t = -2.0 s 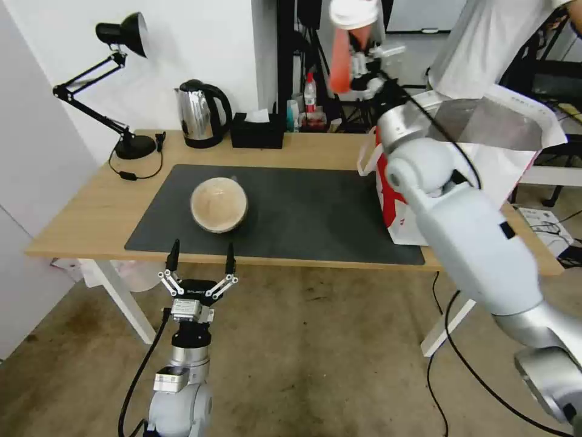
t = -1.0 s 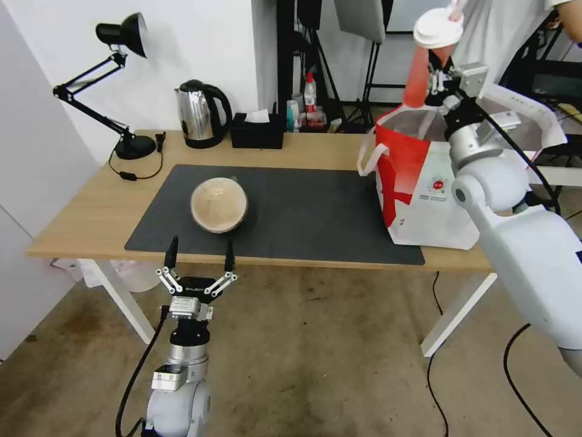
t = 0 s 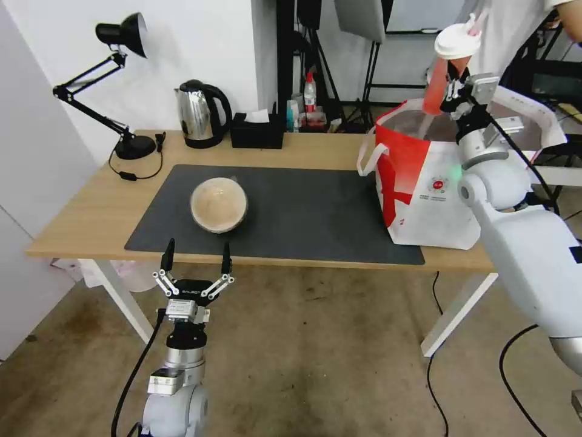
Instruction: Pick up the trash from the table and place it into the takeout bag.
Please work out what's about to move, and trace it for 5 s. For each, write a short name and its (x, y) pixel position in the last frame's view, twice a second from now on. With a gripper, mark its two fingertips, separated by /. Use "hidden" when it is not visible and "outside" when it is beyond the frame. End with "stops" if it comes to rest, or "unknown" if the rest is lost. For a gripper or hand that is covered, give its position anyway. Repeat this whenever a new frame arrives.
robot's left gripper: (175, 240)/(226, 244) (174, 242)/(226, 245) (174, 241)/(226, 244) (175, 239)/(228, 243) (177, 239)/(229, 243) (176, 239)/(228, 243) (174, 239)/(227, 243) (173, 236)/(226, 240) (170, 230)/(224, 234) stops
robot's right gripper: (455, 61)/(451, 61) (451, 67)/(448, 67) (452, 72)/(449, 73) (466, 74)/(440, 79) (490, 79)/(437, 90) (497, 83)/(443, 95) (498, 81)/(443, 93) (504, 57)/(442, 73) (506, 65)/(436, 85) (463, 116)/(400, 131) (439, 156)/(378, 167)

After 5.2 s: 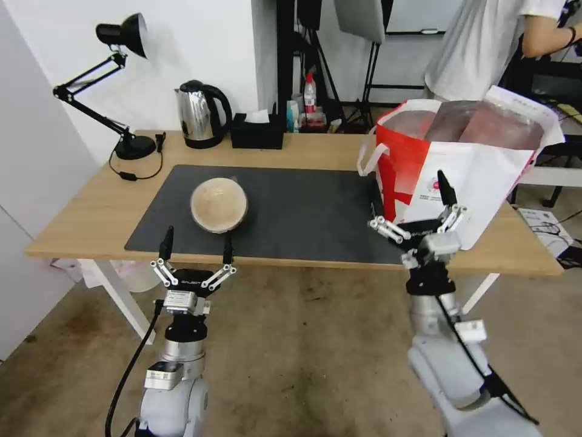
robot's left gripper: (174, 228)/(228, 233) (173, 227)/(228, 232) (170, 226)/(225, 230) (174, 205)/(227, 216) (201, 200)/(246, 223) (209, 199)/(247, 227) (209, 200)/(243, 229) (205, 205)/(237, 232) (203, 211)/(233, 238) (196, 214)/(227, 241) (193, 213)/(223, 239)
robot's right gripper: (437, 171)/(375, 182) (428, 198)/(366, 207) (427, 201)/(365, 210) (426, 201)/(364, 210) (419, 201)/(359, 211) stops

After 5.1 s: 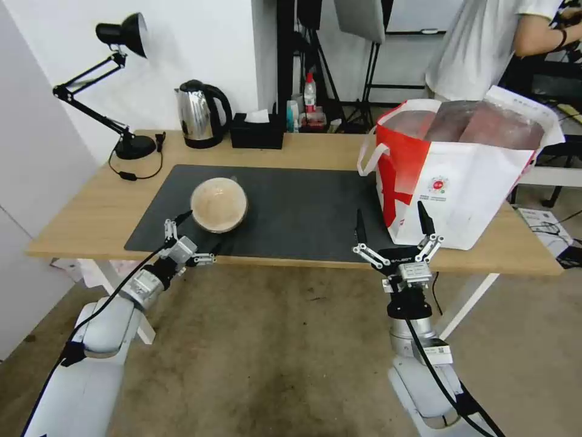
beige plastic bowl: (218, 205) (218, 205) (218, 205) (218, 205) (219, 204) (219, 204) (217, 203) (212, 199) (206, 198) (204, 199) (210, 168)
robot's left gripper: (192, 213)/(223, 239) (187, 211)/(218, 235) (185, 211)/(215, 235) (187, 206)/(217, 231) (194, 203)/(223, 228) (197, 205)/(226, 230) (200, 207)/(226, 230) (208, 212)/(219, 222) (214, 217)/(214, 217) (211, 217)/(211, 218) (215, 189)/(216, 189)

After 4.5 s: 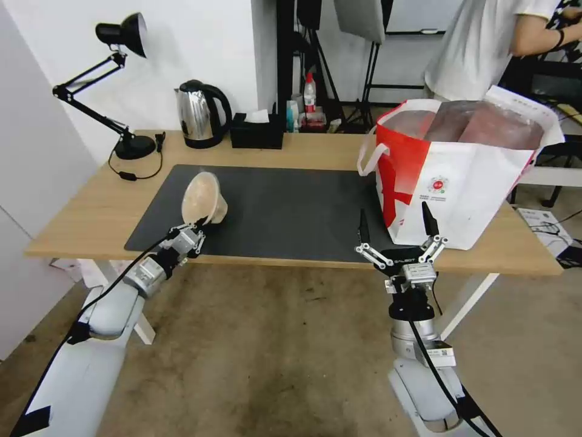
beige plastic bowl: (204, 199) (210, 168) (230, 126) (265, 93) (312, 76) (353, 72) (386, 74) (411, 83) (419, 90) (421, 95) (419, 107)
robot's left gripper: (211, 217)/(211, 218) (215, 189)/(216, 189) (224, 147)/(224, 147) (271, 114)/(271, 115) (320, 100)/(320, 100) (356, 97)/(356, 98) (390, 100)/(390, 100) (413, 111)/(413, 111) (419, 117)/(419, 118) stops
robot's right gripper: (421, 203)/(362, 211) (425, 206)/(364, 213) (437, 218)/(373, 225) (447, 219)/(382, 225) (457, 220)/(390, 225) (472, 221)/(403, 224) (476, 221)/(405, 223) (482, 220)/(409, 221) stops

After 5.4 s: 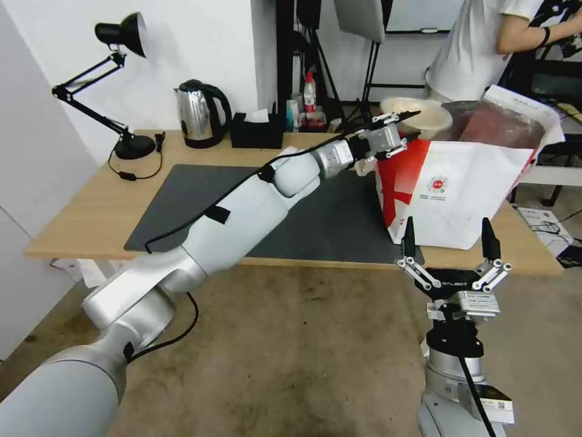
robot's left gripper: (418, 115)/(423, 131) (415, 112)/(430, 150) (408, 96)/(429, 140) (318, 42)/(361, 74) (229, 115)/(278, 129) (174, 181)/(227, 187) (159, 209)/(217, 212) (162, 217)/(221, 219) stops
robot's right gripper: (482, 219)/(410, 219) (482, 219)/(410, 218) (480, 217)/(408, 217) (474, 215)/(404, 217) (457, 218)/(392, 222) (450, 221)/(387, 225) stops

